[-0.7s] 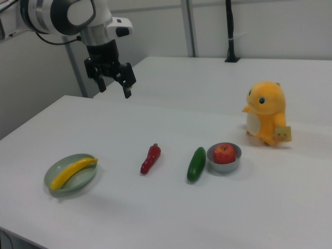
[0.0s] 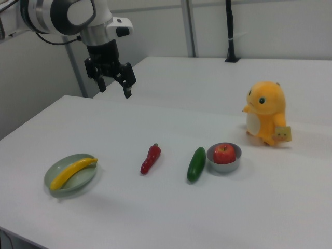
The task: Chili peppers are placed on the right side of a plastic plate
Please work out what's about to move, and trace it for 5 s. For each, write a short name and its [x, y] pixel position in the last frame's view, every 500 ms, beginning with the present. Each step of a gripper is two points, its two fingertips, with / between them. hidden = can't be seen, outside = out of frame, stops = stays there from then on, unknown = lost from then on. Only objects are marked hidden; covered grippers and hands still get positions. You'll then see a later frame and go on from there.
red chili pepper: [151, 159] [151, 159] [151, 159] [151, 159] [151, 159] [151, 159] [152, 159] [153, 159] [154, 159] [150, 148] [130, 153]
gripper: [128, 97]/[105, 92] [128, 97]/[105, 92] [137, 96]/[110, 95] [152, 99]/[126, 99] [161, 115]/[137, 115] [162, 131]/[139, 131] [165, 145]/[144, 144] [166, 153]/[146, 153] [161, 157]/[152, 157] [161, 149]/[152, 149] [137, 137]/[127, 136]

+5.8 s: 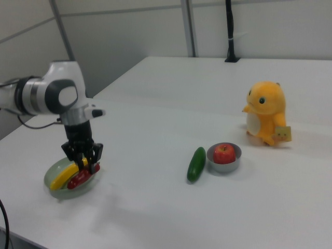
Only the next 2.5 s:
red chili pepper: [84, 175] [87, 182] [90, 188] stops
gripper: [94, 172]/[85, 172] [96, 186]/[88, 185] [99, 184]/[87, 181] [106, 159]/[89, 154] [102, 111]/[86, 106] [114, 101]/[96, 95]

